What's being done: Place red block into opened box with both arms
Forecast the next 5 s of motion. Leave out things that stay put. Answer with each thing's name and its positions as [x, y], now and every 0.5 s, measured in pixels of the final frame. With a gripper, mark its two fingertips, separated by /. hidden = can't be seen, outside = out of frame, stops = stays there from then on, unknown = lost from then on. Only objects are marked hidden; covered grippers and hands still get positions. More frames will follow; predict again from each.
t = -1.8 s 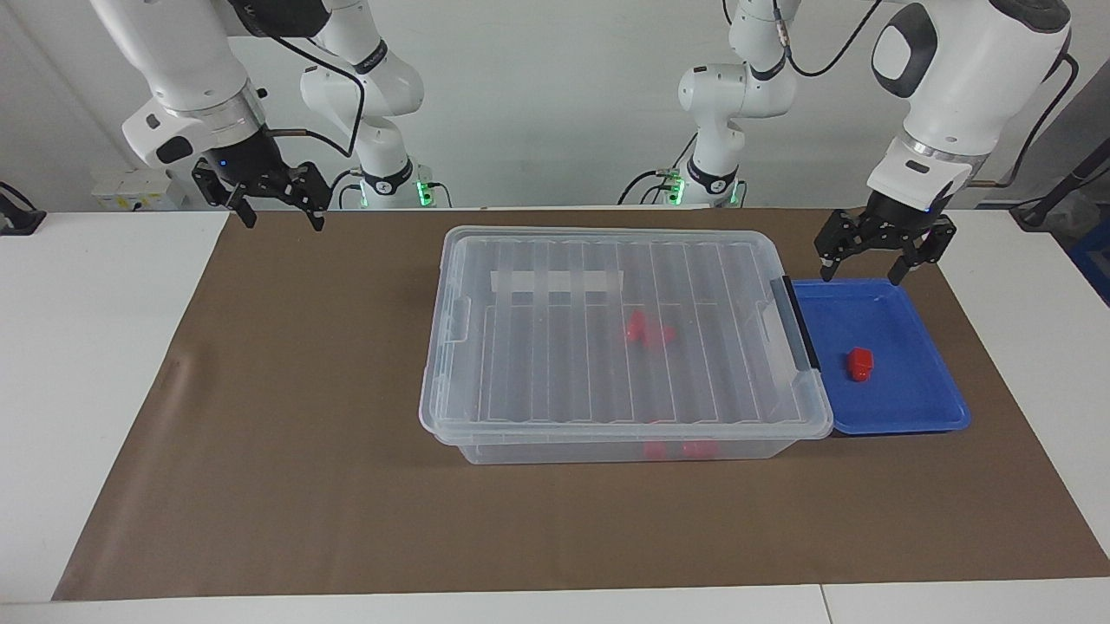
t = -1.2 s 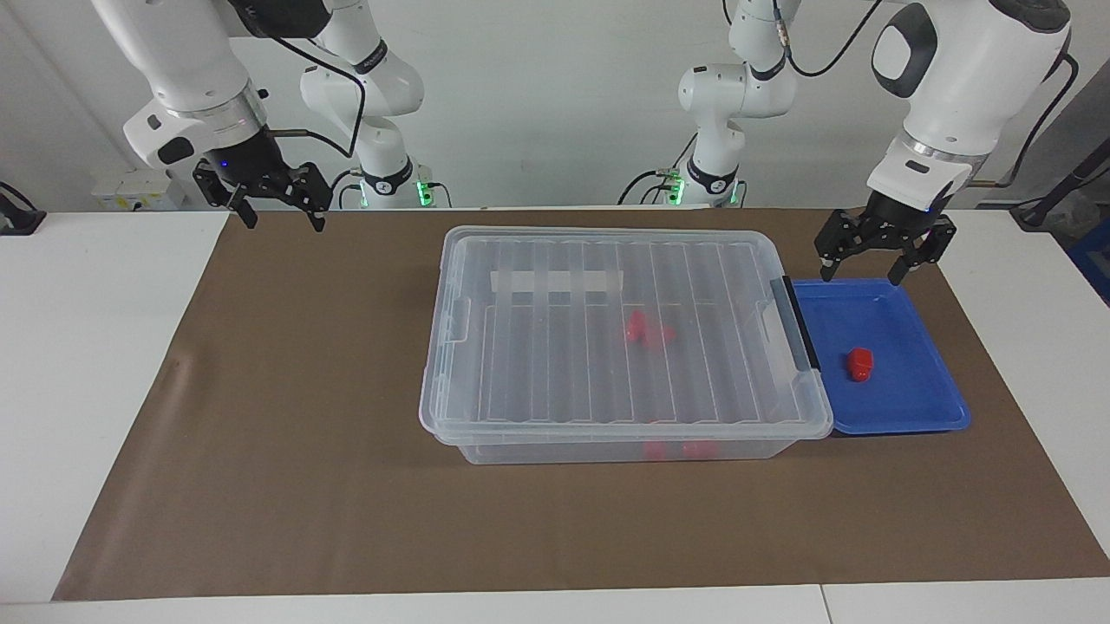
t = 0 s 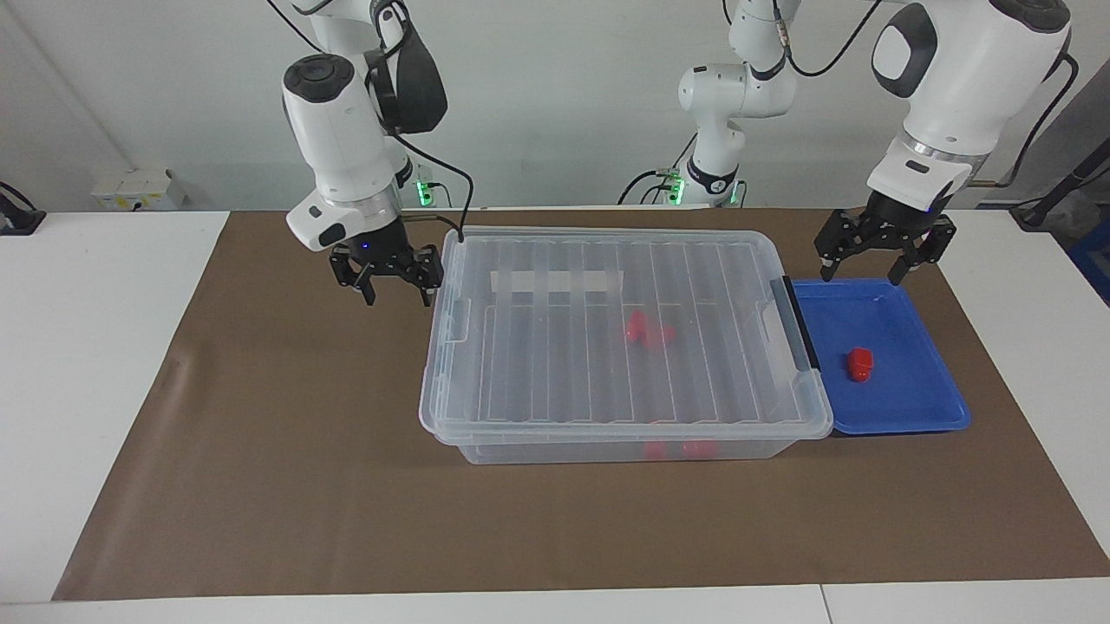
clear plastic lid: [617, 326] [617, 326] [617, 326] [596, 326] [547, 326] [495, 326] [481, 326] [468, 326] stops
robot's left gripper: [831, 276]/[894, 278] [831, 276]/[894, 278] [826, 275]/[888, 277] [877, 293]/[935, 290] [899, 337]/[960, 337] [860, 341]/[908, 339] [836, 350]/[883, 349] [846, 362]/[896, 367] [842, 363]/[891, 370] [844, 361]/[893, 369] [856, 367]/[874, 371]
robot's right gripper: [374, 302]/[426, 303] [400, 317]/[452, 318] [398, 319]/[448, 321] [369, 324]/[421, 328] [313, 333]/[366, 335] [261, 334]/[315, 337] [240, 330]/[293, 332] [239, 326]/[294, 327] [256, 307]/[315, 306] [265, 268]/[326, 269] [246, 238]/[311, 241]

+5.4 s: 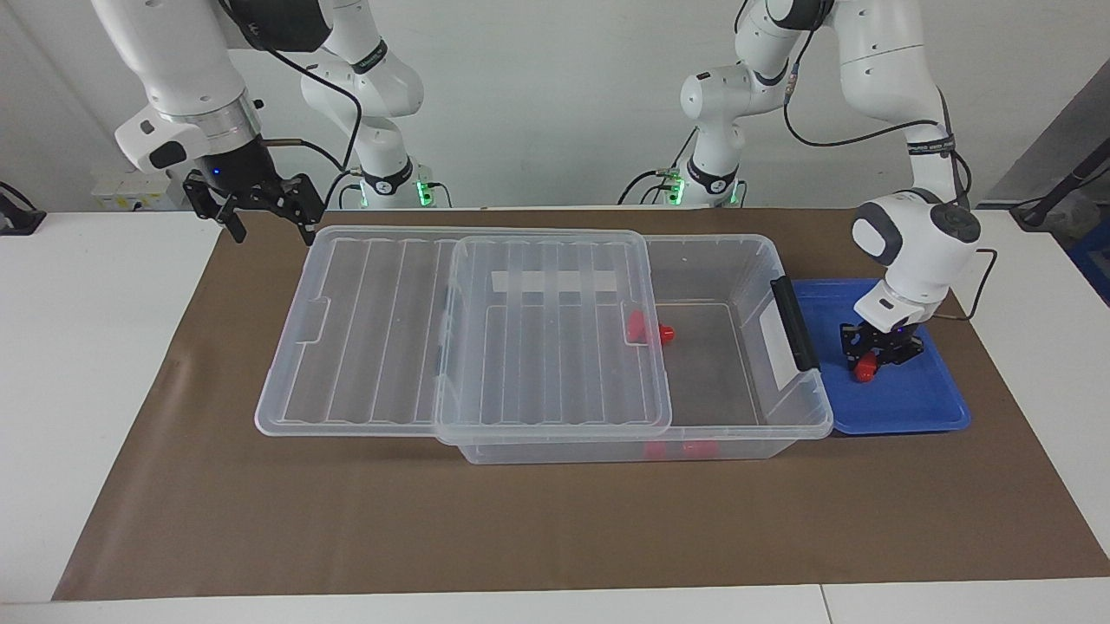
red block: [865, 366] [857, 330] [783, 323] [748, 352] [731, 360] [727, 376] [726, 392] stops
robot's left gripper: [863, 360]/[881, 364] [892, 296]/[913, 298] [762, 319]/[781, 315] [734, 357]/[751, 352] [717, 363]/[734, 358] [712, 384]/[729, 380] [715, 397]/[731, 393] [714, 400]/[730, 396] [709, 401]/[740, 392] [705, 397]/[748, 385] [703, 371]/[748, 357]
robot's right gripper: [242, 237]/[307, 240] [241, 232]/[305, 236] [231, 223]/[294, 227] [239, 223]/[303, 227] [241, 224]/[305, 228] [240, 225]/[303, 229] [239, 225]/[302, 229] [240, 231]/[300, 234] [257, 260]/[285, 261] [256, 302]/[257, 302] [253, 340]/[253, 340]

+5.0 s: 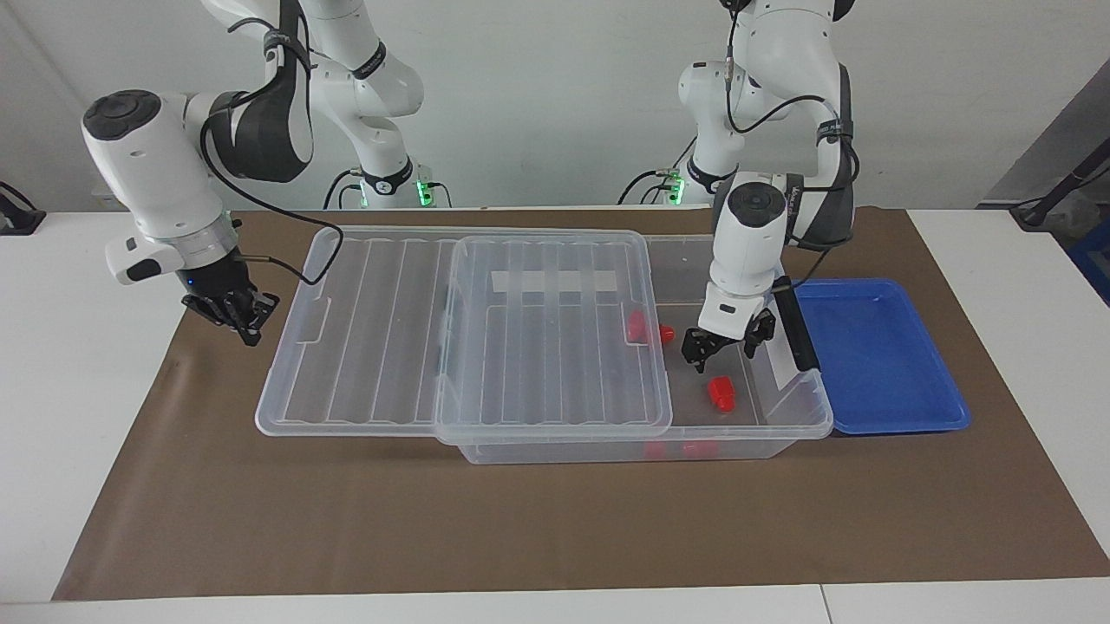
clear plastic lid: [472, 326] [472, 326] [474, 326] [490, 326] [529, 326] [555, 326] [584, 326] [604, 326] [613, 326] stops
robot's left gripper: [703, 370]/[748, 356] [715, 334]/[763, 318] [828, 295]/[886, 286] [858, 286]/[916, 290] [821, 283]/[880, 293] [829, 259]/[892, 268] [805, 258]/[867, 269] [814, 257]/[876, 266] [827, 258]/[886, 255] [832, 251]/[892, 248] [832, 250]/[891, 247]
robot's right gripper: [253, 341]/[254, 341] [259, 358]/[259, 358] [271, 361]/[271, 361] [295, 360]/[295, 360] [336, 351]/[336, 351] [372, 344]/[373, 344] [398, 337]/[398, 337] [421, 329]/[421, 329] [426, 325]/[426, 325] [417, 321]/[418, 321] [324, 306]/[350, 305]

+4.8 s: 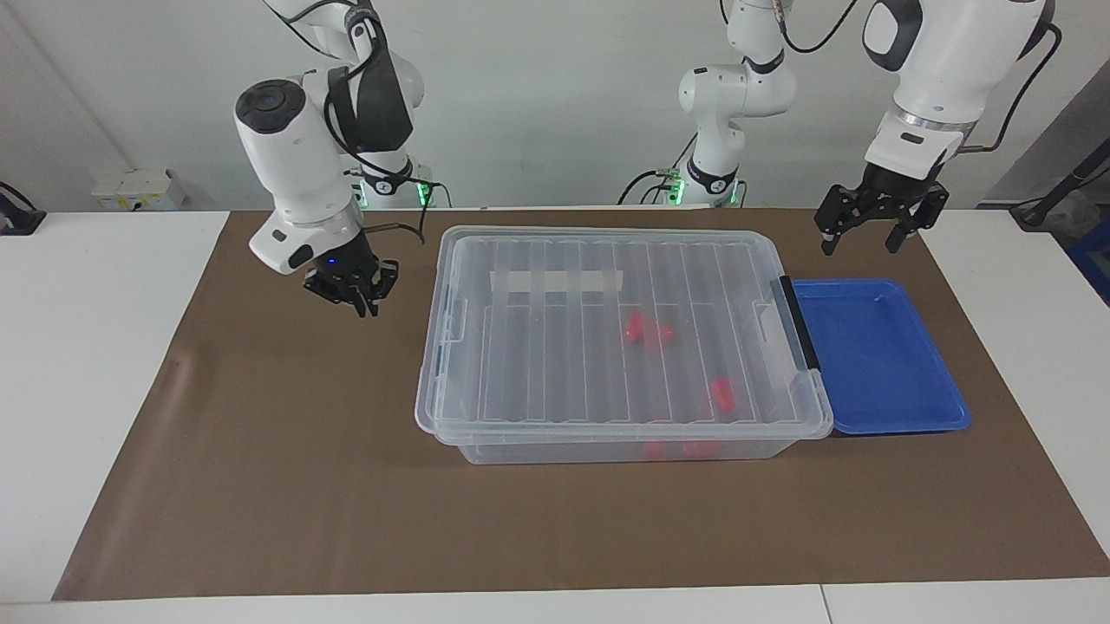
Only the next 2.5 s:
robot's right gripper: [366, 313]/[374, 312] [260, 282]/[313, 284] [220, 238]/[283, 241] [231, 226]/[294, 229] stops

